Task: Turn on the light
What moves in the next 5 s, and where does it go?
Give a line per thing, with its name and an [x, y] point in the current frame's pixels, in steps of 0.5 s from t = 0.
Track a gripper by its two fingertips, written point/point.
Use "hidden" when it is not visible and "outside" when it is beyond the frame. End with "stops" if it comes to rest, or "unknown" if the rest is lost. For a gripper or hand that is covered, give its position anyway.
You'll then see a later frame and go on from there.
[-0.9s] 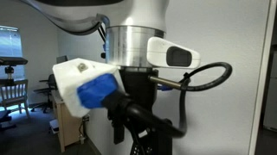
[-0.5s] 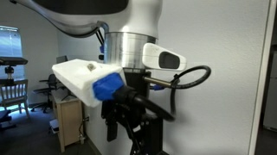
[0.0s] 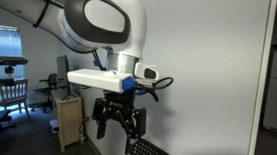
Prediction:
black two-finger gripper: [100, 138]/[129, 153] [111, 137]/[140, 140] [116, 128]/[141, 127] [121, 119]/[142, 113] [126, 109]/[143, 99] [129, 105]/[144, 95] [132, 102]/[145, 91] [136, 98]/[146, 87] [139, 95]/[149, 85] [141, 93]/[151, 84] [141, 92]/[151, 82]

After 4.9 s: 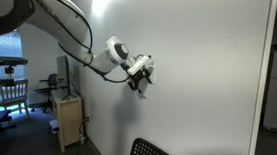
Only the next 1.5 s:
black two-finger gripper: [141, 93]/[151, 83] [141, 89]/[151, 80] [140, 87]/[150, 77] [137, 87]/[148, 77]

